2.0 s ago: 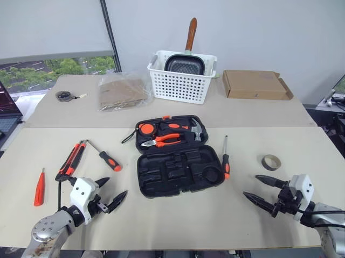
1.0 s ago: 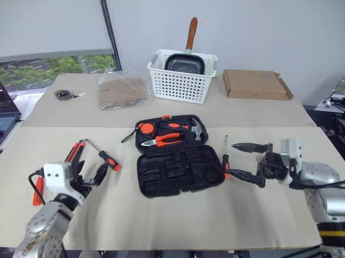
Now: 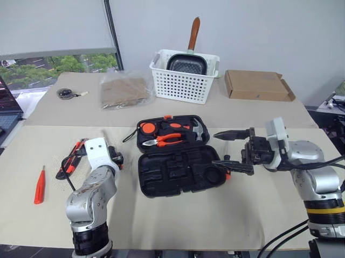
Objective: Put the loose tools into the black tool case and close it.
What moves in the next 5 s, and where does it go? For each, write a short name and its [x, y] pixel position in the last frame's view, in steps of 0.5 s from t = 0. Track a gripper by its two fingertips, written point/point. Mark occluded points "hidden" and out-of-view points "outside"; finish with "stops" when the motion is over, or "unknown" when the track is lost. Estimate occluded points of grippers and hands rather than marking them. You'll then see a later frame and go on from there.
black and orange screwdriver: [112, 152] [93, 151] [155, 153] [170, 155] [169, 154] [167, 154] [165, 153] stops
black tool case: [179, 157] [179, 157] [179, 157] [179, 157] [179, 156] [177, 154] [177, 152] stops
left gripper: [111, 161]/[118, 159] [92, 158]/[99, 158] [147, 152]/[150, 160] [159, 153]/[160, 160] [159, 153]/[160, 159] [163, 147]/[164, 153] [169, 138]/[170, 142] [175, 150]/[175, 154] [174, 148]/[174, 152] [166, 147]/[168, 153] [162, 144]/[158, 176]
right gripper: [213, 136]/[211, 162] [223, 137]/[219, 162] [239, 147]/[232, 170] [243, 151]/[234, 173] [244, 149]/[235, 172] [244, 150]/[236, 172] [245, 150]/[236, 173] [245, 152]/[236, 174] [248, 148]/[233, 161] [232, 153]/[215, 159] [227, 158]/[220, 162]

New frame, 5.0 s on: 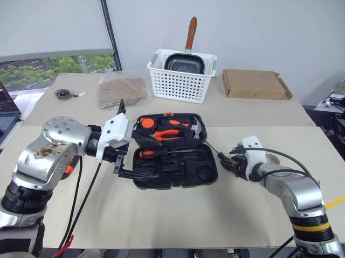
black and orange screwdriver: [162, 153] [159, 154] [157, 154] stops
black and orange screwdriver: [223, 157] [230, 130] [188, 147] [183, 156] [183, 157] [183, 157] [182, 157] [181, 157] [181, 157] [178, 156] [182, 157]
orange tester screwdriver: hidden hidden [33, 192] hidden [33, 192] [33, 192] [33, 191] [32, 191] [32, 190] [27, 192] [97, 146]
orange and black utility knife: [71, 160] [68, 162] [64, 161] hidden hidden hidden hidden [64, 161] [64, 161] [60, 162] [63, 161]
roll of black tape: [271, 162] hidden hidden hidden hidden hidden hidden [263, 160] hidden hidden [265, 161]
black tool case: [174, 152] [171, 152] [170, 152] [170, 152] [169, 152] [168, 152] [168, 152] [168, 152] [168, 152] [164, 151] [168, 151]
left gripper: [162, 144]/[158, 176] [156, 136]/[160, 165] [132, 149]/[141, 175] [120, 154]/[133, 180] [121, 152]/[133, 176] [93, 154]/[110, 172] [58, 157]/[81, 167] [19, 171]/[51, 170] [19, 189]/[42, 186] [23, 192]/[32, 190] [93, 145]/[97, 151]
right gripper: [227, 158]/[220, 162] [235, 132]/[229, 137] [186, 145]/[189, 153] [188, 147]/[191, 160] [176, 131]/[177, 152] [170, 136]/[170, 154] [164, 135]/[165, 154] [161, 133]/[163, 159] [164, 131]/[166, 155] [169, 128]/[171, 153] [192, 128]/[191, 152]

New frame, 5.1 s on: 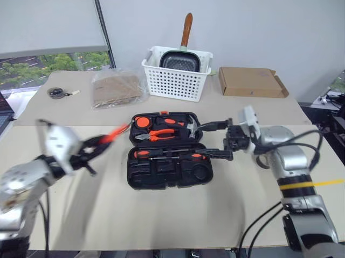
orange tester screwdriver: [111, 137] [146, 160] [151, 163] stops
orange and black utility knife: [64, 161] [63, 161] hidden hidden hidden hidden [64, 160] [65, 159] [67, 157] [101, 146] [147, 152]
left gripper: [107, 135]/[111, 143] [143, 156]/[145, 165] [152, 156]/[153, 162] [159, 150]/[160, 155] [154, 144]/[158, 156] [156, 153]/[154, 163] [156, 156]/[154, 160] [113, 156]/[119, 159] [71, 156]/[84, 158] [97, 145]/[107, 151] [144, 148]/[149, 161]
right gripper: [197, 128]/[195, 152] [210, 137]/[206, 160] [214, 139]/[209, 162] [214, 139]/[209, 163] [213, 139]/[209, 163] [212, 139]/[208, 163] [209, 134]/[204, 159] [212, 131]/[209, 154] [214, 127]/[213, 150] [221, 127]/[219, 150] [228, 135]/[227, 159]

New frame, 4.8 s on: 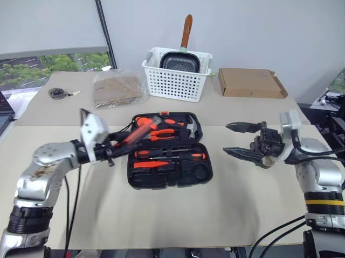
orange and black utility knife: [136, 137] [163, 175] [158, 174] [162, 175] [163, 174] stops
left gripper: [133, 133]/[139, 145] [161, 169]/[165, 184] [154, 169]/[156, 182] [160, 166]/[163, 182] [164, 156]/[172, 176] [175, 156]/[178, 172] [176, 162]/[177, 170] [179, 158]/[180, 162] [179, 164]/[179, 167] [176, 171]/[176, 175] [175, 151]/[180, 166]
right gripper: [225, 126]/[223, 149] [233, 150]/[232, 174] [233, 152]/[232, 176] [232, 150]/[231, 175] [231, 150]/[230, 175] [231, 149]/[229, 174] [231, 148]/[229, 173] [231, 148]/[229, 173] [231, 148]/[229, 173] [231, 149]/[229, 174] [252, 148]/[244, 167]

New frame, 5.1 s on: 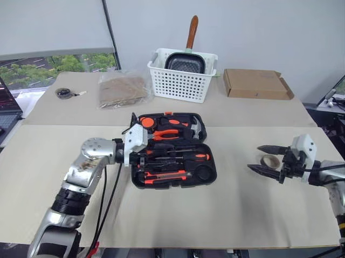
black and orange screwdriver: [162, 153] [159, 153] [159, 153] [159, 153] [159, 153] [159, 153] [159, 153] [158, 153] [158, 155] [160, 159] [163, 161]
orange tester screwdriver: [156, 164] [154, 164] [154, 164] [154, 164] [154, 164] [154, 164] [154, 164] [153, 164] [154, 166] [158, 173] [162, 175]
orange and black utility knife: [164, 177] [162, 176] [162, 176] [162, 176] [162, 176] [162, 176] [162, 176] [161, 176] [163, 178] [170, 183] [174, 185]
roll of black tape: [270, 162] [272, 160] [269, 162] [222, 161] [202, 169] [201, 172] [202, 172] [201, 172] [202, 171] [208, 171] [211, 170]
left gripper: [175, 147]/[181, 164] [172, 146]/[172, 176] [172, 146]/[172, 176] [167, 150]/[169, 178] [156, 154]/[162, 182] [154, 154]/[160, 182] [154, 154]/[159, 181] [129, 136]/[141, 151] [120, 127]/[131, 133] [130, 127]/[132, 131] [127, 133]/[128, 136]
right gripper: [257, 148]/[247, 166] [270, 157]/[257, 172] [266, 161]/[264, 166] [220, 163]/[217, 168] [201, 171]/[197, 177] [198, 167]/[200, 188] [187, 166]/[186, 177] [193, 140]/[191, 145] [197, 126]/[195, 129] stops

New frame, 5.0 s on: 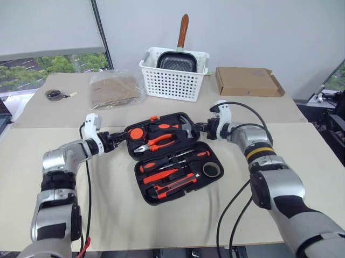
black and orange screwdriver: [163, 161] [162, 161] [162, 160] [160, 152] [157, 149] [160, 148] [160, 148] hidden hidden hidden hidden
black and orange screwdriver: [189, 160] [188, 159] [187, 158] [184, 155] [183, 156] [184, 154] [184, 153] hidden hidden hidden hidden
orange tester screwdriver: [162, 175] [161, 174] [160, 173] [155, 164] [151, 160] [154, 159] [154, 160] hidden hidden hidden hidden
orange and black utility knife: [174, 185] [173, 184] [173, 182] [165, 175] [159, 173] [161, 172] [162, 172] hidden hidden hidden hidden
roll of black tape: [211, 170] [210, 169] [210, 169] [204, 168] [198, 173] [201, 170] [201, 168] hidden hidden hidden hidden
black tool case: [172, 157] [171, 157] [171, 156] [171, 145] [169, 141] [171, 140] [171, 145] [172, 152] [172, 159] [170, 149] [168, 137]
left gripper: [127, 133]/[128, 136] [128, 143]/[129, 146] [128, 140]/[129, 143] [129, 125]/[131, 128] [132, 117]/[133, 120] [131, 118]/[132, 122] [124, 126]/[128, 131] [113, 121]/[124, 130] [101, 115]/[121, 129] [131, 120]/[146, 131] [168, 129]/[178, 137]
right gripper: [195, 125]/[193, 128] [194, 124]/[192, 127] [195, 124]/[194, 127] [201, 119]/[199, 122] [209, 122]/[208, 125] [211, 122]/[209, 125] [212, 132]/[210, 137] [208, 158]/[207, 170] [205, 183]/[204, 203] [202, 161]/[197, 177] [205, 134]/[194, 145]

